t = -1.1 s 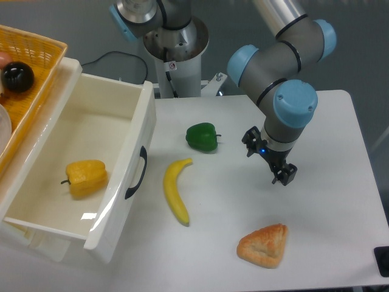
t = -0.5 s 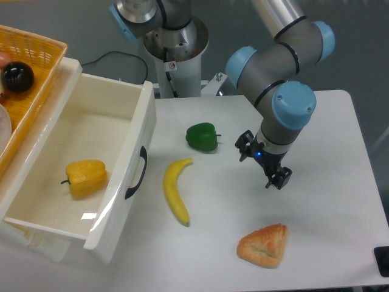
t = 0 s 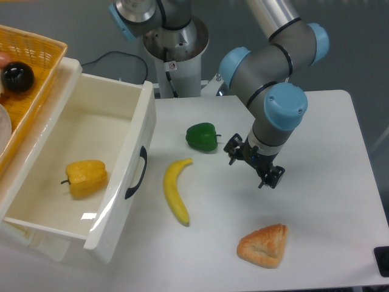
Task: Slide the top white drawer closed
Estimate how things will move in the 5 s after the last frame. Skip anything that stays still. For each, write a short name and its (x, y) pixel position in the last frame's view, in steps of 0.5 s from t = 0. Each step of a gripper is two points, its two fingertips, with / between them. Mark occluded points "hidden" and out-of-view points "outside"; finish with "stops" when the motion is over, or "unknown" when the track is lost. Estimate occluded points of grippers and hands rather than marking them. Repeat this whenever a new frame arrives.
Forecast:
white drawer with black handle: (84, 163) (84, 163) (84, 163) (84, 163) (84, 163) (84, 163) (84, 163) (84, 163) (80, 163) (74, 162) (64, 160)
yellow bell pepper: (86, 178) (86, 178) (86, 178) (86, 178) (86, 178) (86, 178) (86, 178) (86, 178) (82, 178) (76, 176) (64, 174)
gripper: (260, 185)/(233, 164) (236, 189)/(216, 178) (209, 186)/(204, 183) (179, 186)/(177, 184) (167, 181)/(165, 180) (157, 181)/(155, 180) (155, 179)/(153, 177) (151, 175)/(149, 174) (145, 174)/(143, 173) (139, 174)/(137, 172) (126, 172)/(124, 170)

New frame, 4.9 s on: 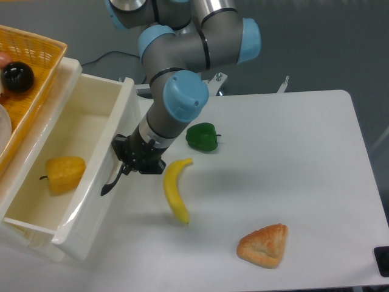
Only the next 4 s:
white drawer with black handle: (65, 161) (54, 158) (43, 156) (39, 155) (35, 154) (32, 153) stops
yellow bell pepper: (66, 174) (52, 170) (39, 168) (33, 167) hidden hidden hidden hidden hidden
gripper: (128, 172)/(126, 171) (113, 169)/(111, 167) (97, 164)/(95, 163) (93, 164)/(90, 162) (85, 162)/(82, 160) (79, 161)/(77, 159) (93, 177)/(72, 161) (152, 182)/(119, 163) (233, 169)/(200, 153)

